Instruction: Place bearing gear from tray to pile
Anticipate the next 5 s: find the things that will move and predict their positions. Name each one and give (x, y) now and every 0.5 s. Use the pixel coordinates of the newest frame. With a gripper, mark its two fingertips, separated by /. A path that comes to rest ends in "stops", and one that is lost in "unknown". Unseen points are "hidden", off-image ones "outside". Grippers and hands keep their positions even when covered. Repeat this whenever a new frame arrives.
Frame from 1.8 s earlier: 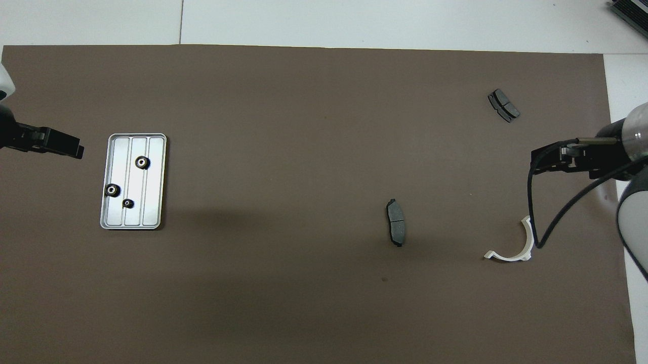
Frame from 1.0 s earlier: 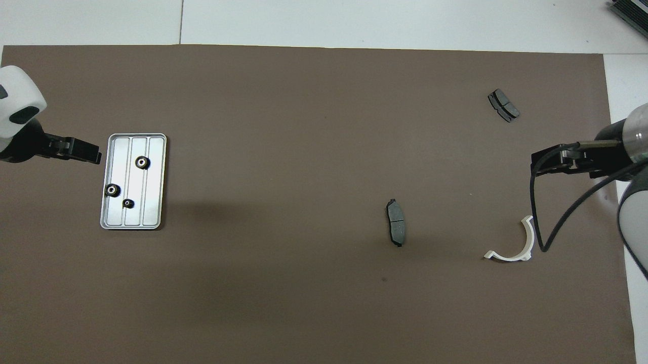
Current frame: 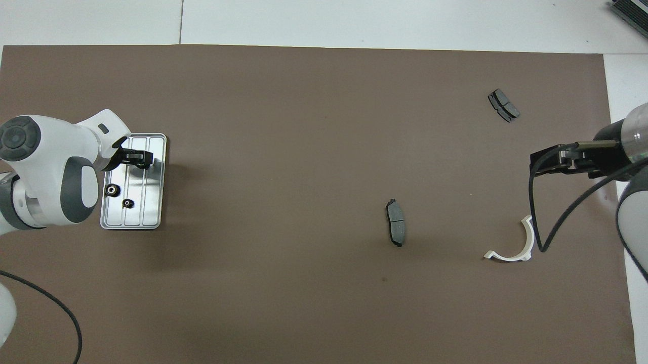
black bearing gear with silver centre: (142, 162) (142, 162) (142, 162) (168, 149) hidden hidden (283, 193) (283, 193) (283, 193) hidden hidden
robot's left gripper: (146, 157)/(118, 155) (147, 156)/(126, 155) (146, 156)/(132, 155) (168, 141)/(155, 143) (268, 163)/(255, 167) (301, 187)/(273, 193) (227, 143)/(190, 152) (154, 162)/(116, 165) (142, 194)/(108, 195) (143, 196)/(117, 197) (140, 196)/(121, 196)
robot's right gripper: (590, 171)/(535, 169) (587, 173)/(532, 171) (586, 173)/(532, 172) (586, 174)/(532, 172) (587, 174)/(533, 172) (585, 175)/(531, 173) (515, 176)/(464, 173) (402, 187)/(359, 184) (346, 196)/(308, 191) (314, 198)/(279, 191) (306, 188)/(275, 183)

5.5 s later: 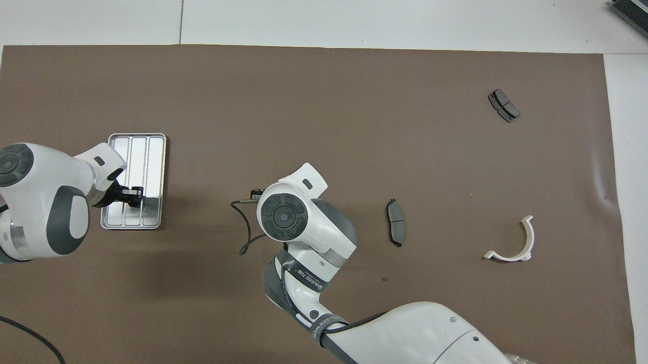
small black bearing gear: (133, 202) (133, 200) (126, 179) (142, 169) (179, 170) hidden hidden (290, 205) (290, 205) (290, 205) hidden
robot's left gripper: (136, 196)/(125, 196) (135, 193)/(126, 193) (128, 172)/(119, 173) (135, 162)/(126, 162) (204, 165)/(195, 167) (277, 187)/(268, 189) (300, 198)/(275, 201) (234, 155)/(197, 165) (142, 159)/(104, 162) (128, 173)/(93, 186) (130, 168)/(105, 193)
robot's right gripper: (299, 193)/(270, 191) (295, 189)/(272, 190) (292, 186)/(279, 187) (322, 161)/(310, 161) (398, 127)/(386, 127) (456, 131)/(444, 130) (495, 148)/(482, 147) (515, 156)/(485, 155) (467, 145)/(429, 146) (394, 153)/(356, 151) (332, 168)/(296, 164)

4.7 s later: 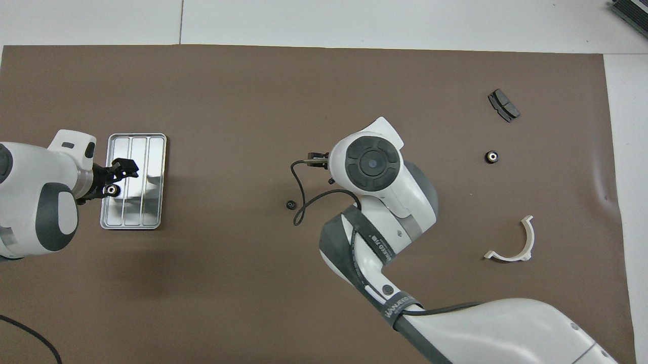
small black bearing gear: (290, 205) hidden hidden hidden hidden hidden hidden hidden hidden (497, 207) (497, 207)
black bearing gear with silver centre: (112, 189) (112, 189) (112, 189) (117, 185) (118, 183) (116, 183) (114, 183) (114, 184) (115, 183) (137, 157) hidden
robot's left gripper: (131, 171)/(100, 191) (127, 168)/(106, 196) (118, 172)/(103, 195) (129, 167)/(119, 189) (127, 167)/(117, 188) (121, 168)/(109, 189) (119, 169)/(107, 190) (117, 173)/(107, 190) (115, 174)/(108, 187) (139, 150)/(130, 161) (233, 153)/(221, 161)
robot's right gripper: (360, 162)/(322, 159) (315, 178)/(280, 174) (307, 194)/(274, 193) (301, 197)/(282, 196) (292, 202)/(284, 202) (320, 178)/(312, 177) (418, 173)/(410, 172) (480, 190)/(471, 191) (508, 196)/(488, 199) (530, 171)/(493, 174) (556, 134)/(510, 134)

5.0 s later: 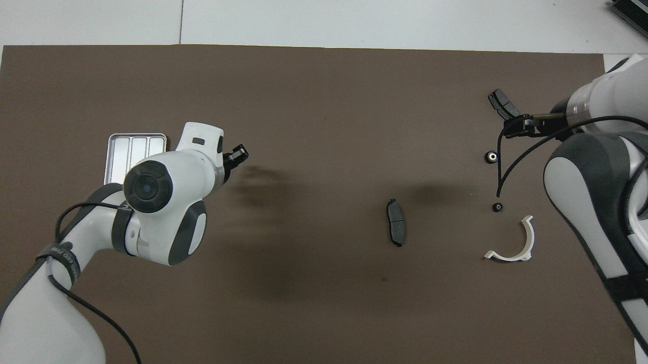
robot's left gripper: (241, 156)/(229, 164) (302, 192)/(288, 196) (311, 202)/(295, 205) (297, 176)/(269, 183) (203, 147)/(170, 151) (109, 152)/(72, 155) (82, 159)/(28, 161) (78, 159)/(23, 160) (75, 151)/(19, 153) (81, 150)/(26, 151) (94, 151)/(42, 151)
robot's right gripper: (556, 132)/(509, 131) (561, 135)/(506, 133) (569, 137)/(514, 134) (575, 136)/(520, 132) (571, 155)/(516, 150) (568, 167)/(514, 162) (572, 167)/(518, 161) (572, 167)/(518, 162) (519, 165)/(467, 163) (427, 164)/(382, 162) (363, 176)/(325, 173)

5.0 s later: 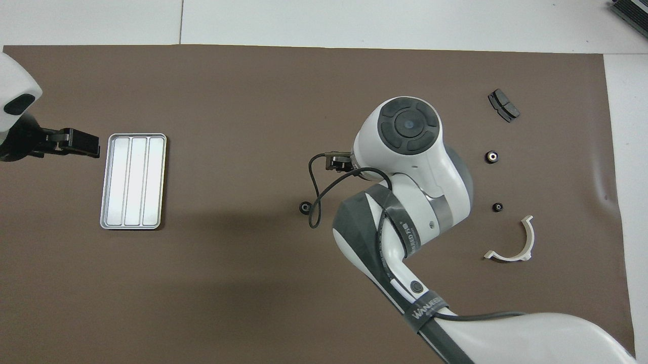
black bearing gear with silver centre: (305, 207) (305, 207) hidden hidden hidden (450, 152) stops
robot's left gripper: (94, 151)/(41, 151) (94, 151)/(42, 152) (93, 151)/(41, 152) (67, 151)/(14, 155) (29, 155)/outside (40, 154)/outside (50, 154)/outside stops
robot's right gripper: (366, 174)/(328, 172) (332, 194)/(297, 192) (322, 205)/(293, 204) (319, 197)/(306, 196) (393, 148)/(380, 147) (453, 146)/(440, 145) (473, 142)/(443, 137) (512, 135)/(470, 130) (561, 147)/(509, 143) (596, 151)/(541, 150) (594, 152)/(539, 152)

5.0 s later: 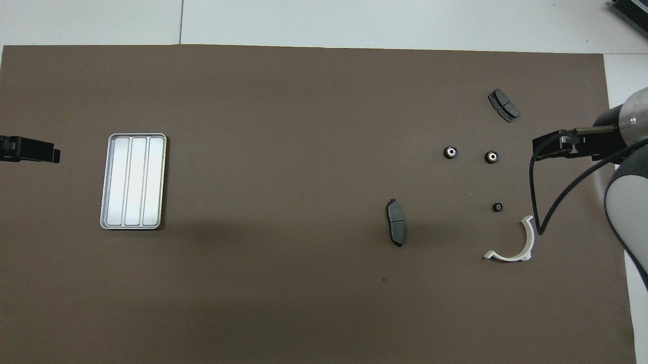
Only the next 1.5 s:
robot's right gripper: (593, 153)/(538, 153) (582, 163)/(528, 164) (581, 165)/(527, 167) (578, 166)/(524, 168)

